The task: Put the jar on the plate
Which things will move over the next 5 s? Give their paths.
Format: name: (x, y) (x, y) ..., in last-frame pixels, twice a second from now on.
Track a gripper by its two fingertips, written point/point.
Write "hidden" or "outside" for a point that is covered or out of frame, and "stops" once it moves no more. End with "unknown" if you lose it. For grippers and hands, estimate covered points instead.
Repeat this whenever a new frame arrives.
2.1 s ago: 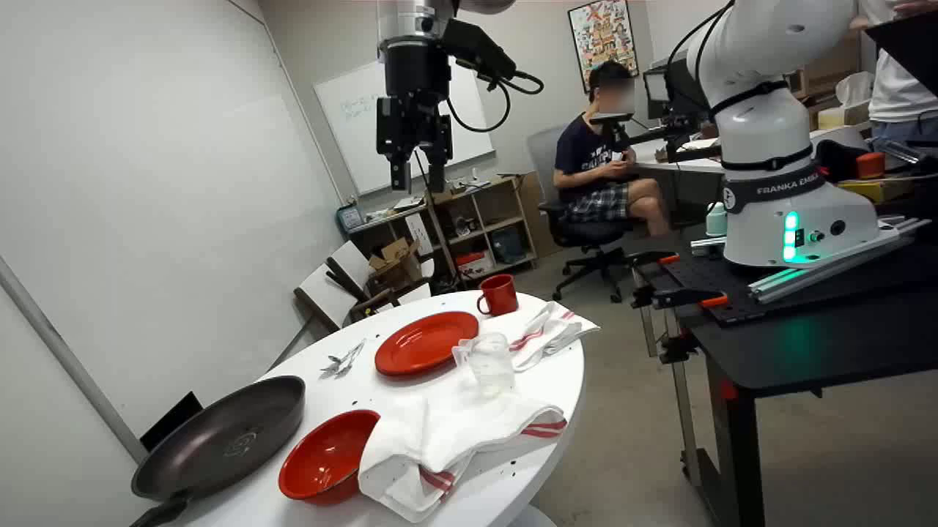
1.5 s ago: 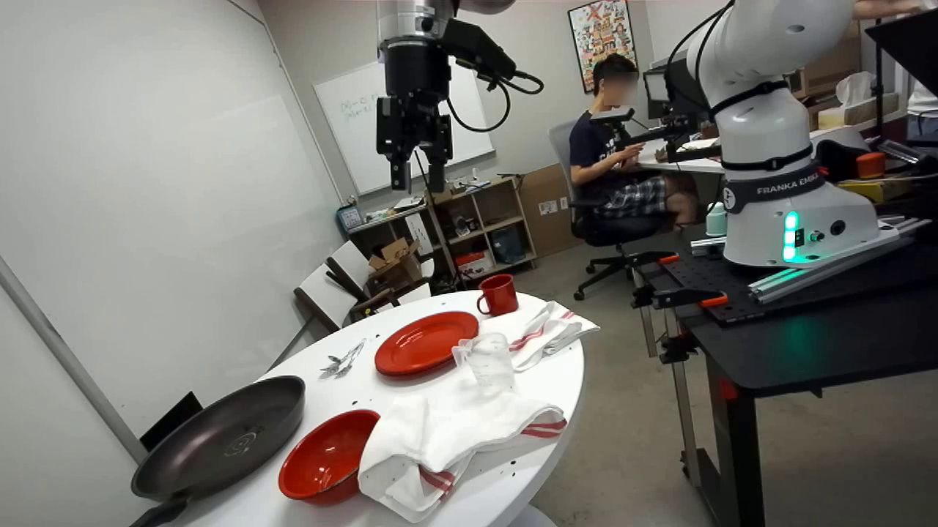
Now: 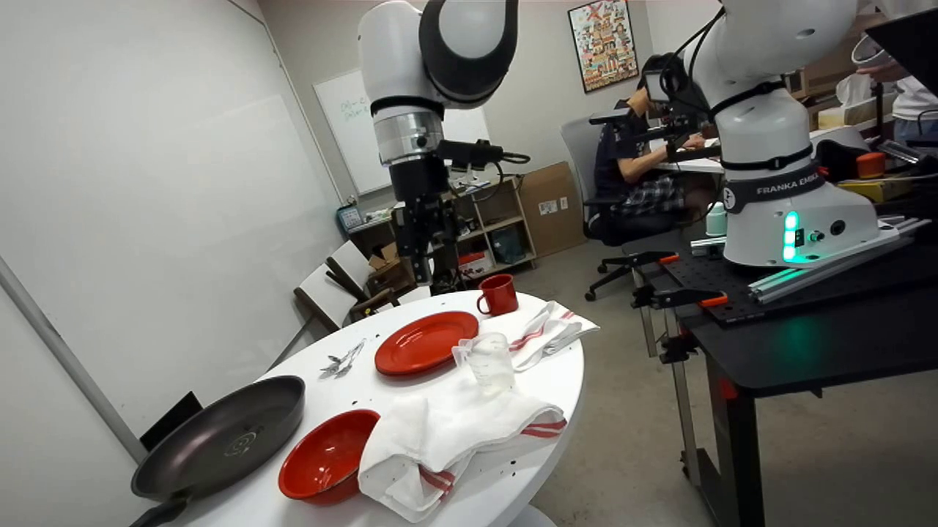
clear plastic jar with handle: (488, 363) (488, 363) (488, 363) (488, 363) (488, 363) (488, 363) (488, 363) (488, 363) (487, 365) (473, 358) (446, 341)
gripper: (451, 269)/(426, 286) (443, 288)/(421, 307) (459, 295)/(443, 318) (466, 307)/(452, 329) (493, 322)/(482, 347) (501, 331)/(491, 356) (479, 346)/(465, 372) (475, 362)/(460, 389) (474, 379)/(467, 393) (464, 382)/(462, 384) (458, 379)/(457, 382)

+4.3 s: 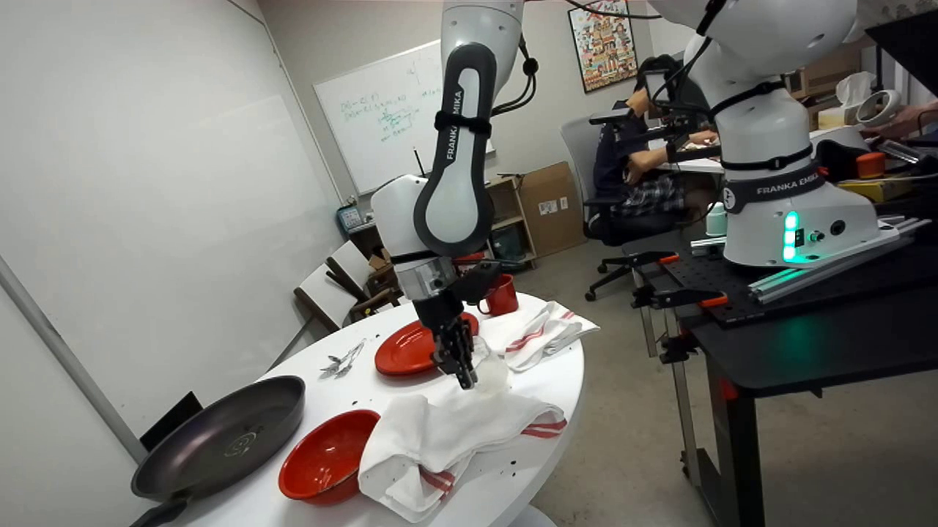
clear plastic jar with handle: (485, 366) (458, 349) (432, 333) (411, 316) (421, 306) (436, 305) (439, 310) (439, 316) (433, 324) stops
gripper: (471, 383)/(468, 389) (462, 381)/(461, 384) (433, 363)/(431, 365) (394, 315)/(391, 316) (405, 302)/(402, 303) (422, 307)/(420, 309) (423, 310)/(421, 312) (428, 319)/(426, 321) (420, 326)/(418, 328) (419, 320)/(403, 331) (408, 307)/(381, 323)

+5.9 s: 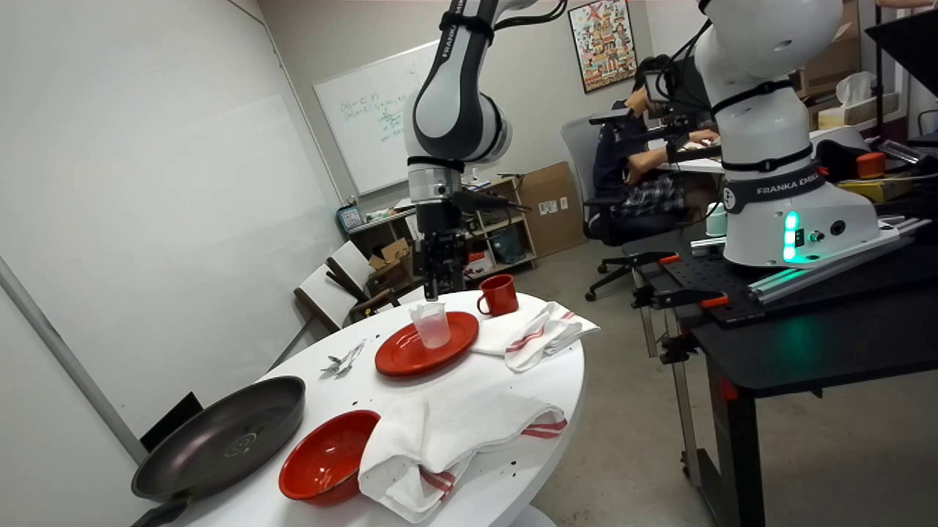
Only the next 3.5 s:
gripper: (456, 292)/(431, 302) (498, 272)/(476, 279) (518, 265)/(495, 272) (528, 288)/(502, 298) (522, 300)/(495, 314) (502, 303)/(475, 316) (494, 304)/(472, 318) (509, 301)/(490, 314)

